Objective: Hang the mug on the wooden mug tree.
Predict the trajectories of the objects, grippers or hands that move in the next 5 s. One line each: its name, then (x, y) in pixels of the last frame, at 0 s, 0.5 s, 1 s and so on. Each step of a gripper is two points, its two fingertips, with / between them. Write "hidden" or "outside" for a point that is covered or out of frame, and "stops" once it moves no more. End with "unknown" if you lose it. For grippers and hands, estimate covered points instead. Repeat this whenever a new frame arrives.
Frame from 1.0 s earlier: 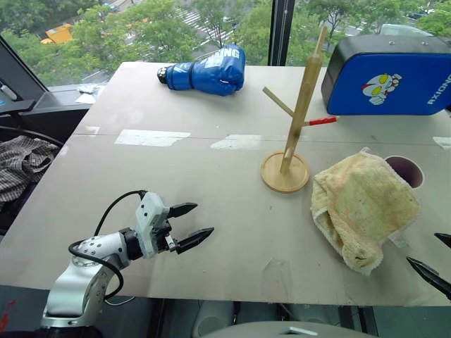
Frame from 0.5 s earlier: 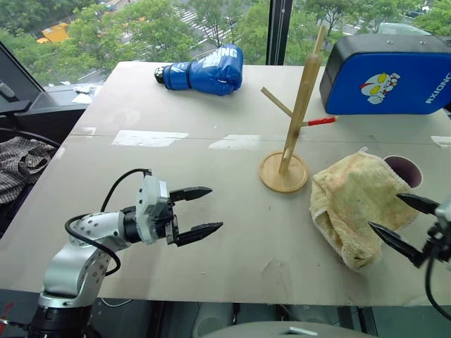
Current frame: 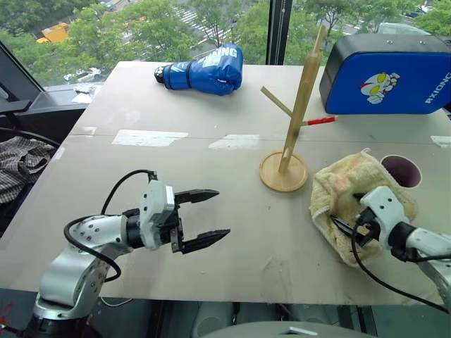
yellow towel: (362, 207) (349, 208) (400, 144) (445, 144) (444, 192) stops
pale pink mug: (393, 183) (393, 183) (393, 183) (393, 183) (393, 183) (393, 183) (392, 181) (389, 178) (379, 168) (364, 142) (342, 138)
left gripper: (219, 193)/(230, 230) (221, 193)/(234, 230) (224, 189)/(236, 226) (230, 184)/(242, 223) (247, 186)/(257, 237) (239, 184)/(249, 226) (238, 190)/(245, 233) (236, 191)/(245, 234) (233, 189)/(245, 231) (227, 181)/(244, 222) (218, 186)/(236, 230)
right gripper: (330, 217)/(353, 195) (335, 211)/(344, 205) outside outside outside (402, 204)/(437, 196) (387, 202)/(412, 199) (405, 191)/(413, 188) (401, 174)/(408, 170) (383, 145)/(388, 140) (360, 129)/(363, 124)

